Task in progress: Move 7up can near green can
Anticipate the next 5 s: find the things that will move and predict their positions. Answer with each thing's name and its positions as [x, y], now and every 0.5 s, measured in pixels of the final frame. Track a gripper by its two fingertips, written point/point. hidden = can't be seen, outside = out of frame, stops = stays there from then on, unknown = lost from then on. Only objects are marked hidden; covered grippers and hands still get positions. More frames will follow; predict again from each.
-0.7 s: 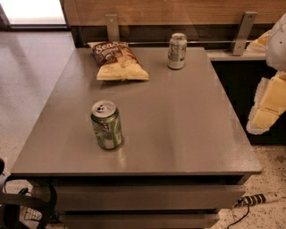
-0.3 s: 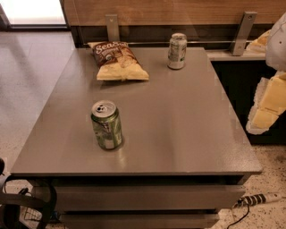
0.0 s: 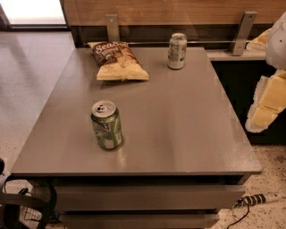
robot gripper: [252, 127]/[248, 47] [243, 113]/[255, 44] [229, 97]/[255, 40] [214, 80]/[252, 35] [202, 62]/[251, 28] [201, 51]/[255, 18] [194, 49]/[245, 18] [186, 47]/[232, 20] [178, 47]/[220, 24] [171, 49]/[209, 29] [165, 52]/[201, 35]

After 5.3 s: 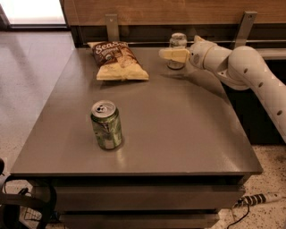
white and silver 7up can: [177, 51] [177, 51] [176, 51] [174, 52] [172, 52] [178, 47] [180, 52] [180, 61] [165, 78] [150, 93] [143, 110]
robot gripper: [161, 53]/[196, 38] [164, 49]/[185, 39] [164, 48]/[180, 39] [164, 47]/[178, 39] [164, 47]/[176, 39] [169, 42]/[182, 33] [171, 47]/[184, 37] [170, 58]/[184, 45] [154, 77]/[169, 60] [139, 93]/[153, 75] [133, 110]/[146, 90]

